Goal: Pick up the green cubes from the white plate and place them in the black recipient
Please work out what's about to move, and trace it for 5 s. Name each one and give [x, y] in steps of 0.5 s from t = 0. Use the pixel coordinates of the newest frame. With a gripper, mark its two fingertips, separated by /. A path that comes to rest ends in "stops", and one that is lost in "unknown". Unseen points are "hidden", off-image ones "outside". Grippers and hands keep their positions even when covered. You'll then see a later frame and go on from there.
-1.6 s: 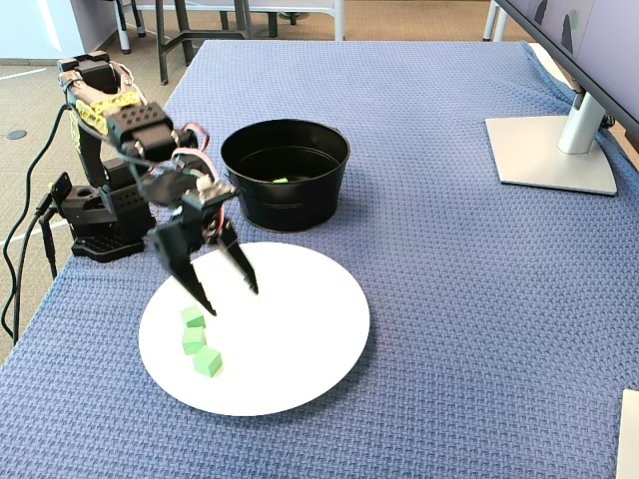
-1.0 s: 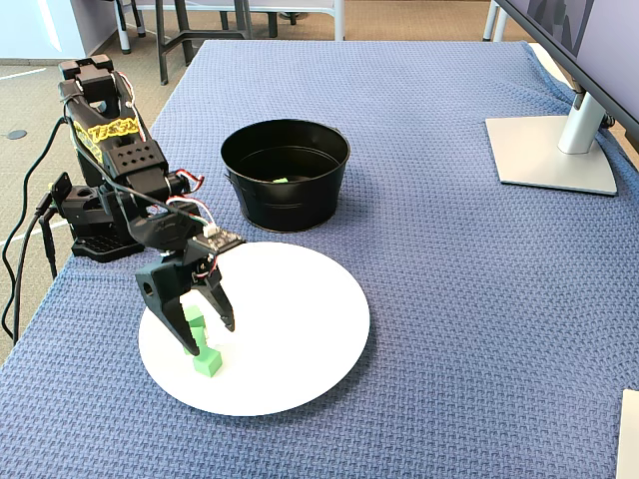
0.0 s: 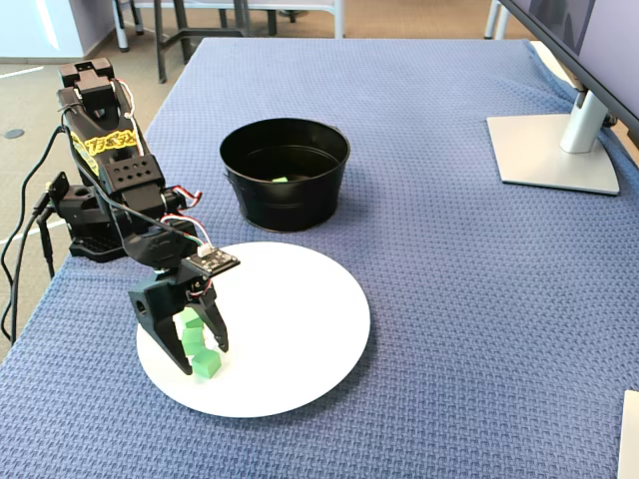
green cube: [207, 362] [220, 308] [234, 254] [243, 222] hidden hidden hidden hidden hidden hidden hidden
gripper: [195, 376]/[216, 363] [197, 381]/[201, 379] [219, 323]/[223, 321] [252, 180]/[255, 178] [284, 133]/[287, 131] [287, 152]/[309, 139] [256, 123]/[278, 108] [228, 224]/[249, 217] [218, 273]/[240, 273] [214, 263]/[233, 264] [201, 276]/[225, 272]

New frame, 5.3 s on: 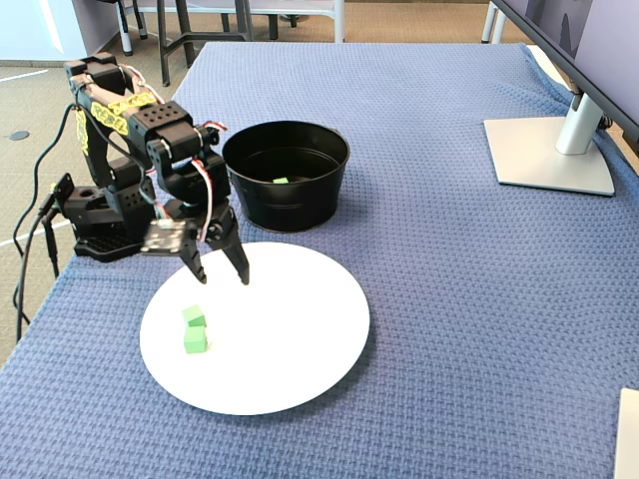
green cube: [193, 318] [193, 318] [193, 318] [193, 318] [193, 318] [191, 320] [199, 280] [222, 244] [248, 212] [275, 181] hidden
gripper: [207, 286]/[231, 287] [191, 299]/[224, 288] [185, 331]/[214, 313] [183, 331]/[213, 314] [182, 329]/[210, 314] [182, 331]/[187, 328] [190, 300]/[194, 298] [226, 200]/[230, 199] [270, 148]/[273, 146] [271, 146]/[298, 131] [231, 260]/[261, 250]

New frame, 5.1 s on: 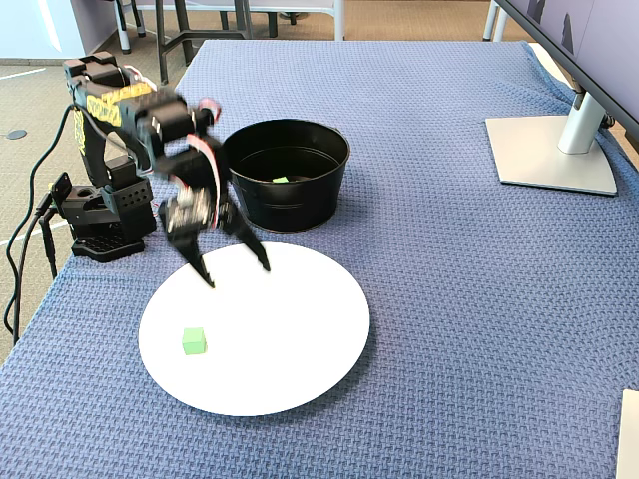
green cube: [194, 340] [194, 340] [194, 340] [194, 340] [194, 340] [194, 340] [186, 336] [226, 237] [262, 151] [270, 151] [275, 163]
gripper: [221, 285]/[256, 275] [205, 314]/[239, 313] [198, 316]/[227, 315] [186, 332]/[218, 326] [180, 341]/[210, 335] [181, 353]/[199, 349] [181, 350]/[185, 350] [219, 250]/[223, 249] [261, 158]/[264, 156] [267, 154]/[287, 144] [257, 156]/[265, 151]

